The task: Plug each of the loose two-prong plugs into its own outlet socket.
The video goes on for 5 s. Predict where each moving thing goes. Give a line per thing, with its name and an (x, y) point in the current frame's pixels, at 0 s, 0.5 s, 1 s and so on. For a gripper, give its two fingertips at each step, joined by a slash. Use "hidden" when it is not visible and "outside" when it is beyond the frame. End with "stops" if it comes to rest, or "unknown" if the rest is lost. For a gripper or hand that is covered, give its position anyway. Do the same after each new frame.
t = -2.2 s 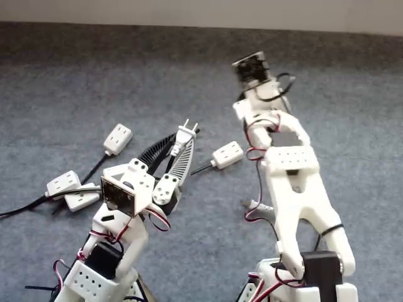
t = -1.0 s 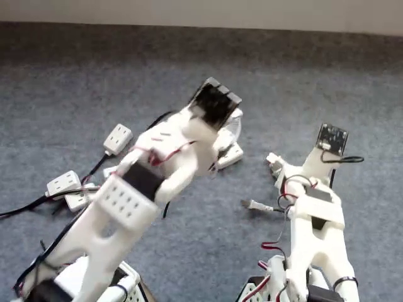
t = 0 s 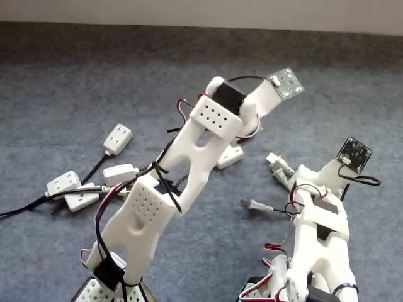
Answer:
white outlet socket with black cord: (227, 155) (227, 155) (227, 155) (227, 155) (225, 158) (223, 162) (220, 164) (220, 162) (220, 162) (217, 134) (215, 118)
left gripper: (219, 137)/(227, 146) (219, 141)/(227, 149) (219, 142)/(228, 150) (220, 143)/(229, 151) (219, 145)/(228, 154) (218, 150)/(226, 158) (215, 152)/(224, 160) (207, 145)/(216, 154) (209, 155)/(218, 163) (209, 125)/(218, 133) (204, 98)/(214, 108)

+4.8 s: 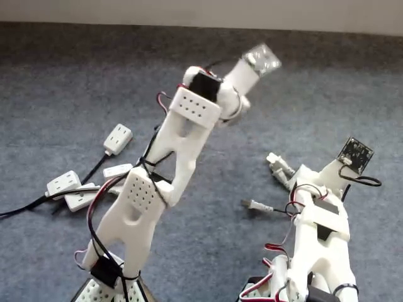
white outlet socket with black cord: (215, 118) hidden hidden hidden (186, 55) stops
left gripper: (209, 107)/(218, 116) (197, 86)/(209, 96) (185, 64)/(201, 77) (173, 43)/(192, 57) (103, 57)/(123, 70) (35, 96)/(54, 109) (39, 113)/(60, 126) (63, 120)/(84, 133) (87, 126)/(108, 140) (106, 132)/(126, 145) (111, 129)/(128, 140)

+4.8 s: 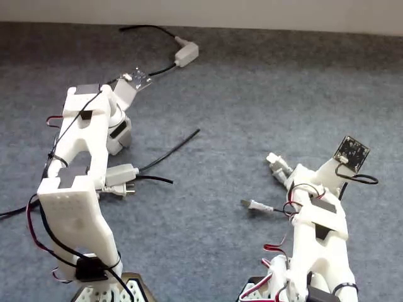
white outlet socket with black cord: (115, 140) (124, 128) (203, 145) (208, 158) stops
white two-prong plug with black cord: (259, 206) (259, 206) (259, 206) (259, 206) (259, 206) (259, 206) (259, 206) (258, 204) (256, 203) (257, 203) (242, 174)
left gripper: (106, 135)/(123, 145) (118, 121)/(135, 132) (195, 140)/(212, 150) (200, 154)/(217, 163) (191, 143)/(214, 151) (180, 136)/(206, 142) (166, 133)/(192, 138) (163, 134)/(188, 140) (153, 131)/(178, 134) (145, 129)/(170, 129) (133, 124)/(158, 123)
right gripper: (293, 199)/(307, 208) (293, 199)/(307, 208) (295, 200)/(309, 209) (298, 201)/(311, 211) (295, 188)/(311, 194) (285, 188)/(302, 186) (262, 208)/(276, 192) (258, 215)/(268, 195) (257, 211)/(264, 198) (257, 208)/(263, 198) (240, 179)/(249, 172)

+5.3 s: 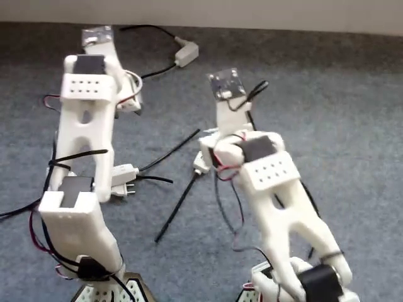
white two-prong plug with black cord: (218, 133) (150, 127) (151, 125) (151, 125) (151, 125) (151, 125) (151, 125) (151, 125) (153, 124) (178, 106) (205, 117)
left gripper: (115, 118)/(140, 114) (69, 115)/(93, 109) (71, 114)/(96, 109) (90, 110)/(115, 107) (132, 122)/(157, 123) (141, 123)/(166, 125) (141, 126)/(165, 129) (144, 127)/(162, 130) (148, 125)/(160, 127) (173, 104)/(185, 107) (201, 114)/(212, 118)
right gripper: (215, 138)/(227, 133) (145, 128)/(157, 126) (147, 120)/(162, 116) (182, 90)/(201, 84) (285, 74)/(306, 73) (306, 83)/(325, 86) (306, 85)/(325, 87) (317, 87)/(336, 90) (324, 89)/(343, 93) stops

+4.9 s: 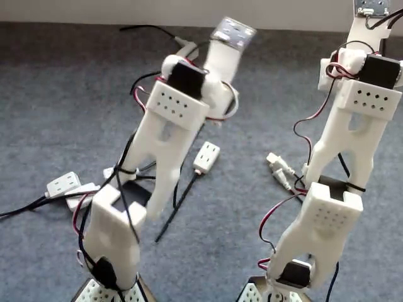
white two-prong plug with black cord: (207, 115) (200, 126) (203, 119) (205, 115) hidden hidden (210, 140) (209, 137) (206, 137) stops
left gripper: (202, 112)/(213, 116) (196, 123)/(208, 127) (198, 119)/(212, 122) (199, 119)/(214, 121) (198, 125)/(212, 128) (196, 130)/(210, 135) (202, 134)/(214, 141) (201, 132)/(213, 140) (198, 132)/(211, 140) (197, 134)/(210, 139) (197, 136)/(210, 138)
right gripper: (326, 89)/(345, 93) (322, 92)/(341, 96) (325, 80)/(345, 83) (304, 81)/(325, 83) (247, 103)/(268, 100) (189, 125)/(210, 118) (204, 121)/(222, 116) (208, 113)/(224, 110) (202, 105)/(218, 104) (229, 122)/(246, 121) (264, 146)/(284, 145)

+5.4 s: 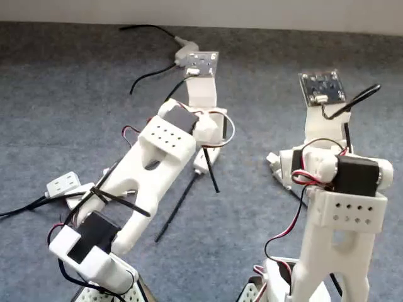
white outlet socket with black cord: (206, 158) (206, 158) (206, 158) (206, 158) (207, 159) (207, 159) (207, 159) (206, 159) (202, 164) (195, 176) (190, 177)
white two-prong plug with black cord: (203, 136) (200, 140) (200, 145) (201, 142) (206, 143) (208, 145) (208, 145) (207, 145) (204, 150) (201, 159) (197, 163)
left gripper: (197, 137)/(210, 137) (195, 144)/(205, 137) (198, 151)/(202, 140) (201, 148)/(203, 137) (205, 149)/(207, 138) (207, 151)/(210, 140) (208, 151)/(210, 140) (206, 151)/(209, 140) (204, 155)/(206, 145) (199, 165)/(203, 154) (195, 169)/(200, 158)
right gripper: (293, 165)/(314, 164) (287, 177)/(306, 181) (278, 188)/(296, 195) (276, 194)/(293, 201) stops

